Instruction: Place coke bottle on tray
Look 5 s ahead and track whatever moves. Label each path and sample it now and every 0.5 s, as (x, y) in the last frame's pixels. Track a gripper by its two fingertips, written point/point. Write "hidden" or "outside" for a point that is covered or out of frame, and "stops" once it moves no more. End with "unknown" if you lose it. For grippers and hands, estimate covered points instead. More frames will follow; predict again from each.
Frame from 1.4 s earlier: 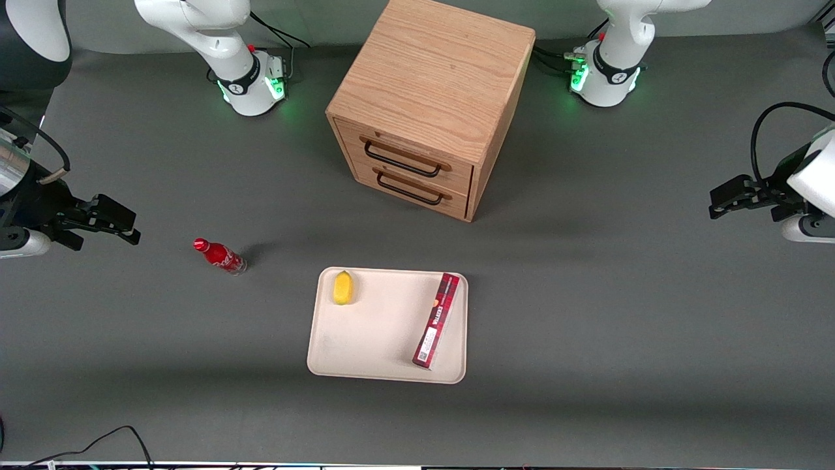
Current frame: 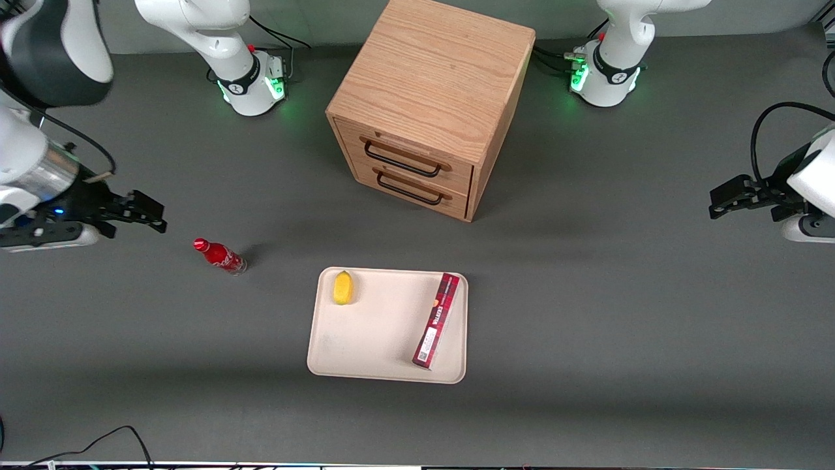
red coke bottle: (221, 256) (221, 256) (221, 256) (221, 256) (221, 256) (229, 266) (248, 290) (292, 332) (319, 343) (325, 346) (325, 346)
gripper: (116, 233)/(163, 229) (154, 236)/(194, 231) (184, 251)/(213, 247) (186, 251)/(213, 247) (195, 248)/(209, 246) (202, 252)/(214, 250) (223, 280)/(238, 278) (273, 325)/(288, 323) (304, 335)/(318, 334) (297, 341)/(331, 338) (214, 317)/(263, 317)

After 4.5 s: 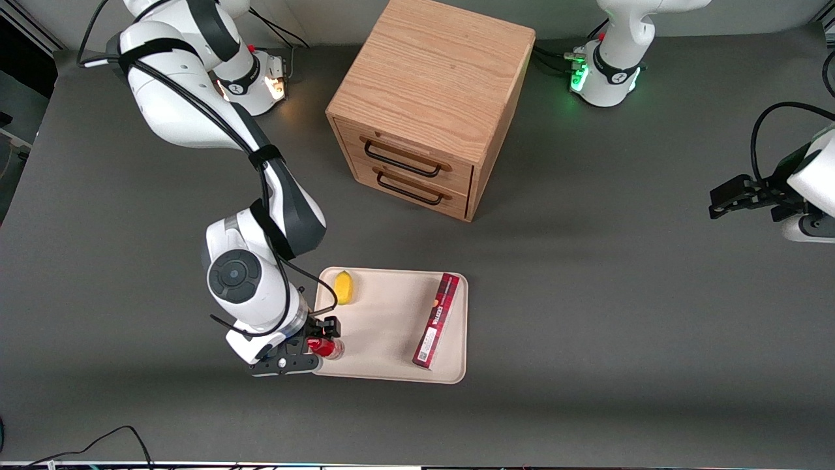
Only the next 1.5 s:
gripper: (297, 341)/(330, 338) (215, 317)/(264, 317) (96, 284)/(145, 284) (68, 248)/(119, 246)

